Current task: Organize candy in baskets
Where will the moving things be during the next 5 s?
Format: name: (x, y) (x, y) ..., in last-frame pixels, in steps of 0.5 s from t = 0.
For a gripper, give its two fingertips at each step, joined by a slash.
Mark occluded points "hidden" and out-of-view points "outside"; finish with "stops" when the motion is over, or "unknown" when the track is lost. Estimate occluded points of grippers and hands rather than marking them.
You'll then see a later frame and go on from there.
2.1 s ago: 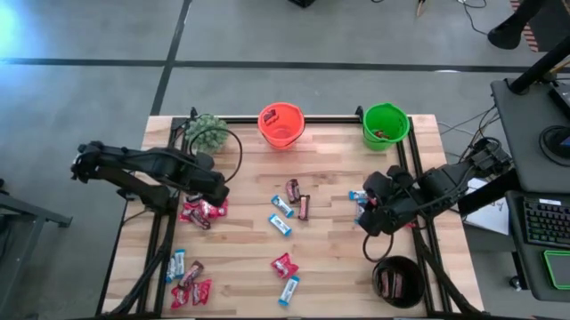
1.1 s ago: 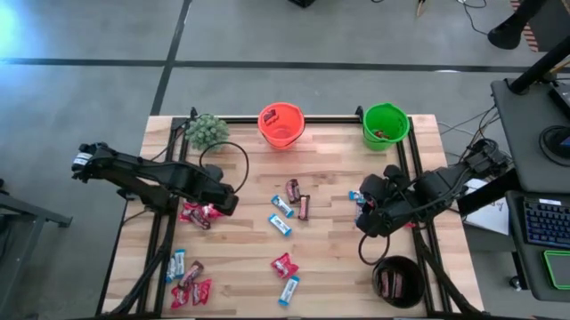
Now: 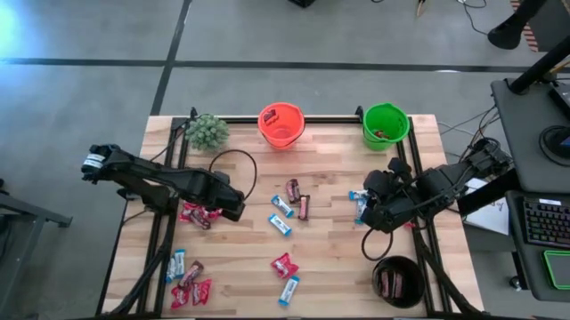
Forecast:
red wrapped candy: (207, 208) hidden hidden hidden hidden (207, 208) (207, 208) (204, 208) (208, 208) (226, 196) (239, 180)
robot's left gripper: (214, 203)/(227, 208) (206, 205)/(219, 210) (199, 206)/(211, 212) (203, 212)/(215, 217) (203, 210)/(215, 214) (203, 208)/(216, 211) (202, 209)/(214, 211) (204, 209)/(212, 211) (211, 211)/(211, 211) (221, 203)/(221, 203) (241, 180)/(241, 180)

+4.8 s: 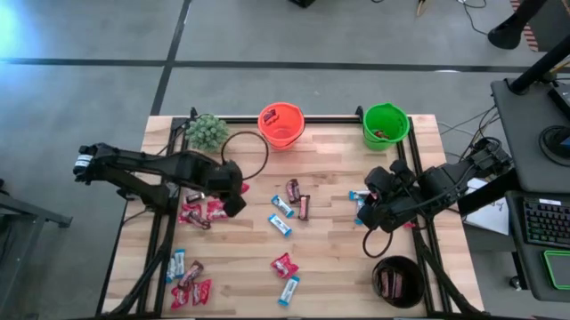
red wrapped candy: (238, 188) (242, 167) (245, 145) (247, 122) (247, 102) (246, 88) (246, 70) (247, 44) (253, 29) (263, 37) (273, 45)
robot's left gripper: (235, 191)/(235, 191) (242, 164)/(242, 164) (241, 146)/(241, 146) (245, 124)/(245, 124) (245, 100)/(245, 100) (245, 89)/(245, 89) (244, 73)/(244, 73) (245, 46)/(245, 46) (249, 31)/(249, 31) (262, 40)/(262, 40) (269, 39)/(269, 39)
robot's right gripper: (360, 195)/(366, 186) (353, 189)/(359, 181) (350, 169)/(359, 163) (360, 140)/(371, 134) (375, 117)/(386, 111) (377, 105)/(389, 101) (365, 93)/(376, 91) (378, 84)/(390, 83) (393, 79)/(406, 77) (386, 74)/(398, 74) (364, 72)/(374, 69)

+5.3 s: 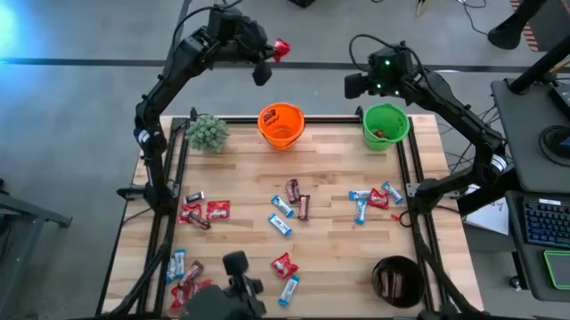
red wrapped candy: (280, 50) (290, 65) (301, 81) (307, 87) (309, 88) (311, 89) (317, 86) (320, 87) (319, 89) (319, 89) (324, 91)
robot's left gripper: (278, 53)/(278, 53) (294, 71)/(294, 71) (299, 84)/(299, 84) (302, 89)/(302, 89) (302, 85)/(302, 85) (306, 86)/(306, 86) (314, 88)/(314, 88) stops
robot's right gripper: (345, 81)/(354, 79) (342, 99)/(347, 96) (345, 113)/(349, 110) (335, 106)/(339, 103) (322, 97)/(327, 95) (320, 87)/(325, 85) (320, 86)/(325, 84) (312, 88)/(318, 86) (314, 87)/(319, 85) (316, 86)/(317, 86) (321, 87)/(321, 87)

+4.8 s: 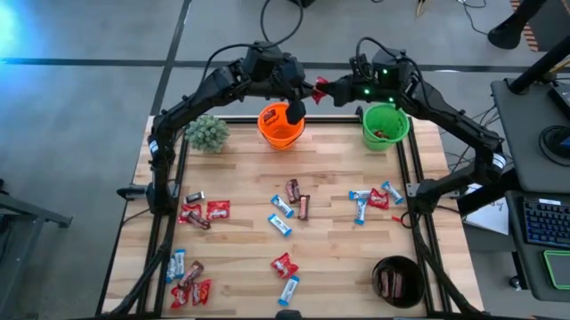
red wrapped candy: (320, 89) (330, 94) (352, 97) hidden hidden hidden hidden (387, 125) (380, 132) stops
robot's left gripper: (316, 89)/(316, 89) (310, 87)/(312, 94) (294, 100)/(296, 109) (282, 109)/(283, 118) (270, 117)/(271, 126) (263, 121)/(264, 129) (263, 121)/(263, 129) (262, 120)/(262, 128) (262, 120)/(262, 128) (261, 120)/(262, 128) (238, 126)/(240, 134)
robot's right gripper: (318, 87)/(318, 87) (328, 90)/(328, 90) (352, 93)/(352, 93) (376, 101)/(377, 101) (386, 107)/(386, 107) (390, 111)/(390, 111) (387, 111)/(387, 111) (382, 115)/(383, 114) (384, 114)/(391, 111) (375, 121)/(381, 118) (362, 125)/(367, 122)

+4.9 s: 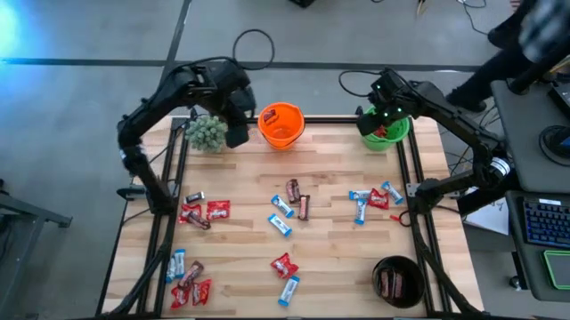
robot's left gripper: (246, 121)/(248, 129) (214, 148)/(217, 155) (200, 175)/(203, 182) (192, 194)/(193, 202) (192, 199)/(190, 207) (191, 204)/(190, 212) (192, 202)/(190, 210) (194, 211)/(193, 218) (186, 220)/(185, 228) (201, 216)/(199, 226) (199, 212)/(197, 223)
robot's right gripper: (365, 125)/(371, 123) (355, 125)/(361, 121) (346, 129)/(350, 126) (342, 136)/(346, 134) (337, 141)/(340, 141) (337, 137)/(340, 136) (344, 134)/(346, 133) stops

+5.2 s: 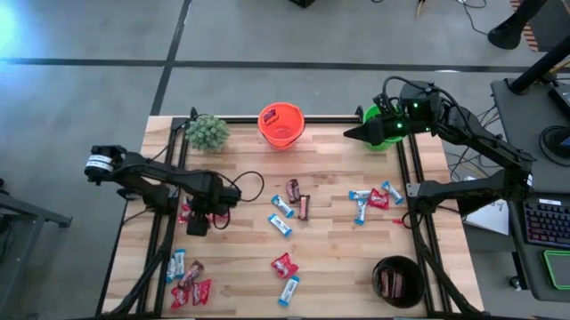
brown wrapped candy bar: hidden hidden (199, 220) (200, 219) (204, 217) (216, 214) (225, 193) (251, 169) (268, 160) (280, 151) (289, 140)
robot's left gripper: (200, 213)/(198, 224) (200, 218)/(198, 228) (201, 219)/(200, 229) (201, 222)/(200, 226) (201, 226)/(200, 226) (209, 218)/(209, 218) (228, 196)/(228, 196) (256, 171)/(256, 171) (271, 162)/(271, 162) (284, 152)/(284, 152) (293, 139)/(293, 139)
robot's right gripper: (344, 134)/(346, 133) (344, 135)/(346, 134) (344, 135)/(346, 134) (345, 134)/(346, 134) (345, 136)/(346, 135) (345, 137)/(346, 136) (345, 138)/(347, 137) (346, 153)/(349, 150) (327, 158)/(328, 155) (314, 162)/(315, 155) (305, 149)/(304, 141)

